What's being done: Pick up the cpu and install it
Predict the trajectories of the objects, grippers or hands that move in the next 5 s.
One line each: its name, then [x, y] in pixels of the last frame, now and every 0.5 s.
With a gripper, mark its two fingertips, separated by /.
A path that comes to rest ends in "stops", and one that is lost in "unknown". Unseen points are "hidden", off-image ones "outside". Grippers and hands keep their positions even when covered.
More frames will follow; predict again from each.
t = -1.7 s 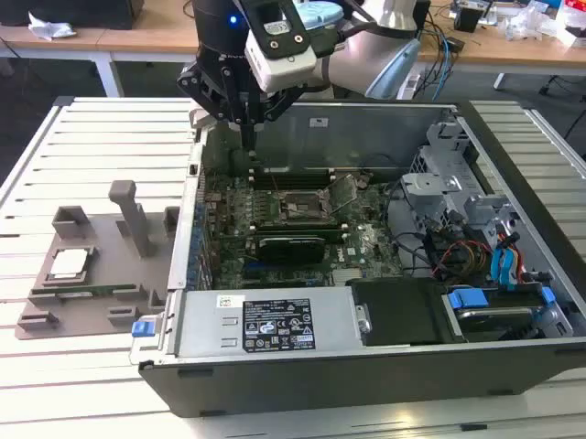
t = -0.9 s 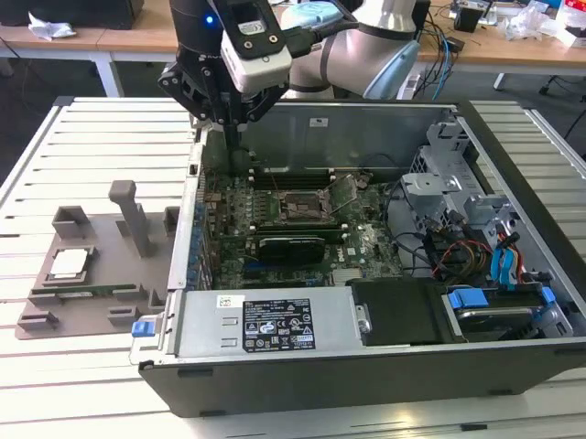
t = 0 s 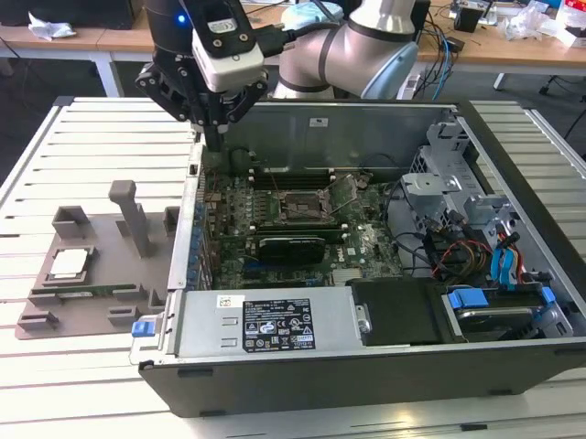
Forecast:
gripper: [218, 149]/[218, 149] [209, 150]/[209, 150] [200, 150]/[200, 150] [191, 151]/[191, 151] [182, 151]/[182, 151] [167, 152]/[167, 152] [152, 152]/[152, 152] [143, 152]/[143, 152] [132, 152]/[132, 152] [121, 152]/[120, 152] [109, 152]/[109, 152]

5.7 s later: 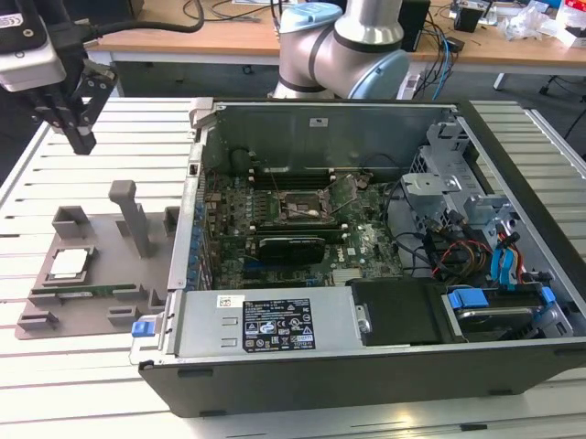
gripper: [91, 153]/[91, 153] [81, 153]/[80, 153] [71, 153]/[71, 153] [56, 153]/[55, 153] [43, 154]/[42, 154] [34, 154]/[33, 154] [21, 154]/[21, 154] [20, 154]/[20, 154] [20, 154]/[20, 154] [22, 154]/[17, 154] [40, 153]/outside

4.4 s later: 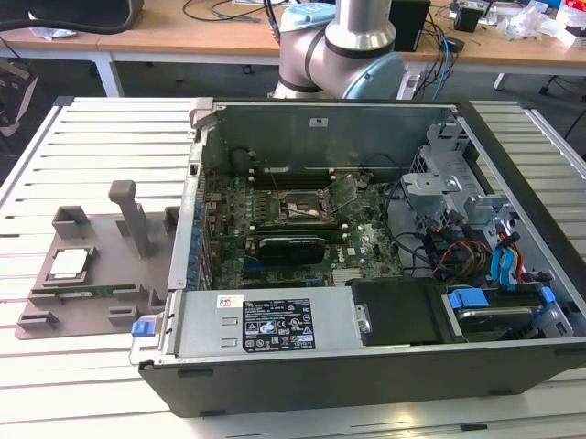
gripper: [20, 154]/[19, 154] [37, 153]/[1, 153] [41, 152]/outside [39, 157]/outside [39, 157]/outside [40, 158]/outside [41, 159]/outside [41, 160]/outside [42, 162]/outside [44, 164]/outside [45, 167]/outside

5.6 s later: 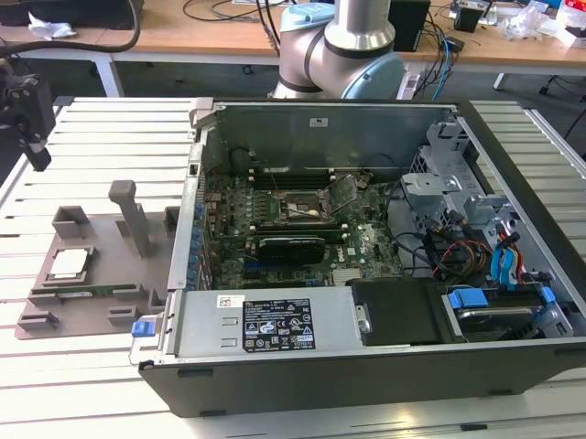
gripper: [47, 170]/[1, 171] [49, 173]/[3, 174] [50, 175]/[5, 176] [52, 178]/[7, 179] [54, 181]/[9, 182] [55, 183]/[11, 184] [57, 186]/[13, 187] [58, 188]/[15, 189] [60, 191]/[17, 192] [62, 194]/[19, 195] [63, 197]/[21, 198]

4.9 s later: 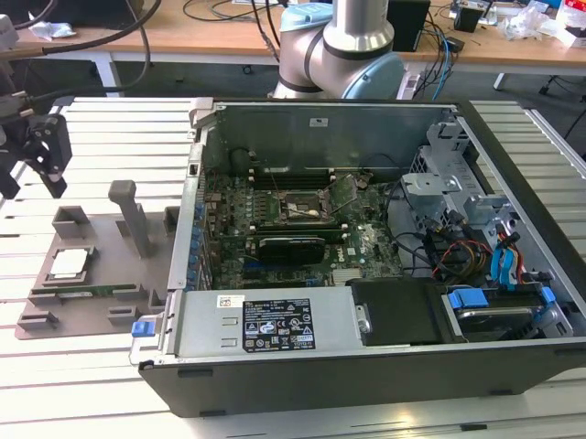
gripper: [63, 196]/[21, 197] [64, 199]/[22, 200] [66, 200]/[24, 202] [66, 202]/[25, 203] [68, 204]/[26, 205] [69, 206]/[28, 207] [71, 209]/[30, 210] [72, 211]/[31, 212] [73, 213]/[33, 214] [74, 214]/[34, 215] [80, 223]/[41, 225]

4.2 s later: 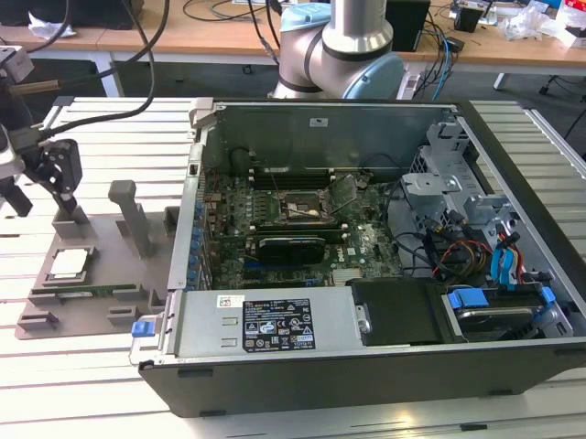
gripper: [73, 213]/[33, 214] [75, 216]/[35, 217] [81, 226]/[43, 228] [83, 229]/[45, 230] [85, 232]/[47, 233] [87, 235]/[50, 237] [86, 241]/[49, 243] [86, 247]/[48, 250] [88, 253]/[52, 256] [91, 259]/[55, 263] [91, 264]/[55, 268]

